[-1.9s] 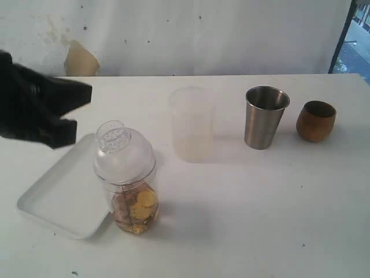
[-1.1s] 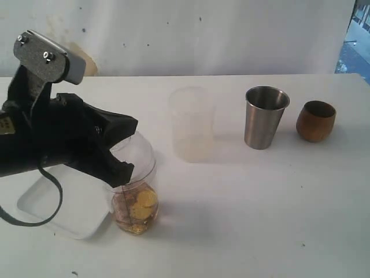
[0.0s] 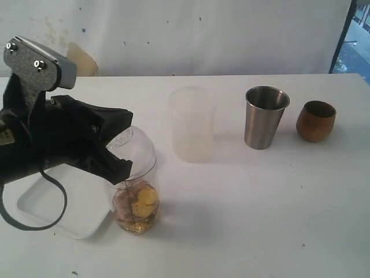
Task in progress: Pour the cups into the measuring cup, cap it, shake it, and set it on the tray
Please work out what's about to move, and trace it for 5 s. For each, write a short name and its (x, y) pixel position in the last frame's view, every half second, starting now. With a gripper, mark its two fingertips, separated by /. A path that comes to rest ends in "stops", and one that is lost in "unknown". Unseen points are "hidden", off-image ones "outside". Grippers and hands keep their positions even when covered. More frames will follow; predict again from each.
robot's left gripper: (131, 120)/(131, 120) (128, 126)/(128, 126) (130, 132)/(130, 132) (132, 117)/(132, 117) outside (107, 109)/(107, 109) (111, 141)/(111, 141) (111, 130)/(111, 130) (114, 130)/(114, 130) (118, 135)/(118, 135) (121, 139)/(121, 139)

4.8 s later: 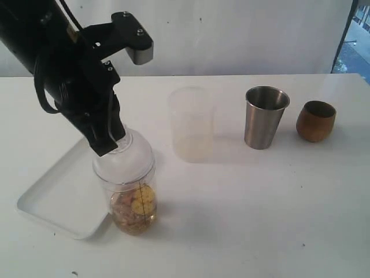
clear plastic shaker with lid: (125, 177) (126, 177) (127, 177) (128, 177) (128, 177) (130, 175) (131, 173) stops
robot's left gripper: (119, 138)/(119, 138) (121, 141)/(121, 141) (129, 146)/(129, 146) (133, 141)/(134, 142) (132, 122)/(139, 138) (117, 114)/(126, 138) (104, 55)/(123, 79) (74, 78)/(109, 117) (68, 81)/(120, 128) (67, 164)/(113, 210) (98, 183)/(139, 223)

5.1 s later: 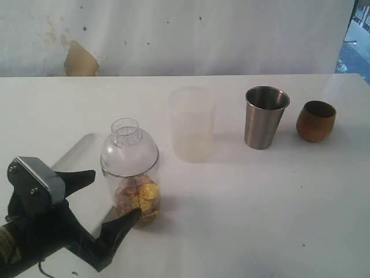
clear plastic shaker with lid: (131, 173) (133, 172) (133, 167) (134, 162) (134, 160) (135, 155) (129, 136) (103, 99) (102, 98) (104, 89) (114, 79)
robot's left gripper: (96, 177)/(139, 214) (114, 167)/(156, 200) (121, 161)/(163, 190) (121, 151)/(165, 174) (121, 151)/(164, 176) (125, 153)/(161, 175) (126, 129)/(165, 149) (110, 98)/(153, 113) (101, 101)/(143, 115) (93, 88)/(134, 97) (89, 68)/(128, 82)

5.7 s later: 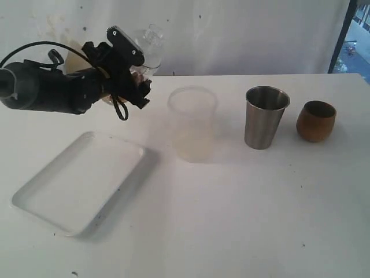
clear plastic shaker with lid: (133, 65) (140, 62) (148, 59) (155, 59) (154, 59) (152, 58) (152, 51) (152, 46) (151, 43) (152, 40) (152, 36)
robot's left gripper: (121, 53)/(146, 80) (147, 38)/(157, 76) (149, 29)/(154, 68) (154, 31)/(153, 69) (154, 32)/(148, 68) (158, 32)/(147, 66) (160, 27)/(148, 60) (160, 20)/(147, 51) (161, 17)/(147, 47) (163, 13)/(147, 41) (164, 11)/(147, 37)

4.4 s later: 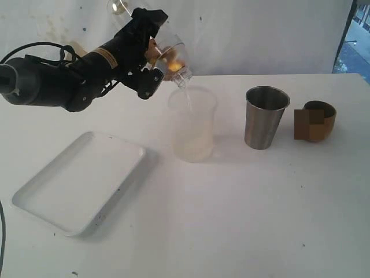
clear plastic shaker with lid: (151, 41) (152, 37) (153, 34) (156, 32) (160, 32) (160, 32) (160, 32) (160, 32) (160, 35) (106, 23) (79, 25)
robot's left gripper: (162, 15)/(147, 44) (164, 11)/(147, 38) (164, 6)/(147, 32) (171, 9)/(150, 31) (175, 11)/(153, 31) (176, 11)/(154, 31) (175, 11)/(154, 31) (175, 11)/(154, 31) (169, 6)/(155, 35) (88, 21)/(127, 25) (72, 11)/(111, 15)

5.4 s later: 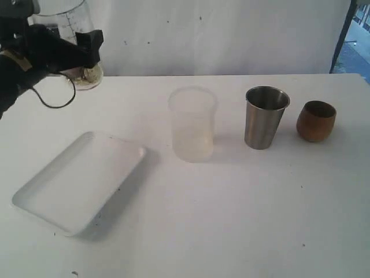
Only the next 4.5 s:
clear plastic shaker with lid: (66, 30) (72, 64) (77, 98) (81, 125) stops
robot's left gripper: (58, 34)/(100, 39) (61, 116)/(98, 122) (77, 119)/(112, 129) (75, 122)/(109, 131) (70, 129)/(112, 140) (62, 147)/(104, 161) (43, 141)/(90, 156) (8, 112)/(65, 129) outside/(13, 93) outside

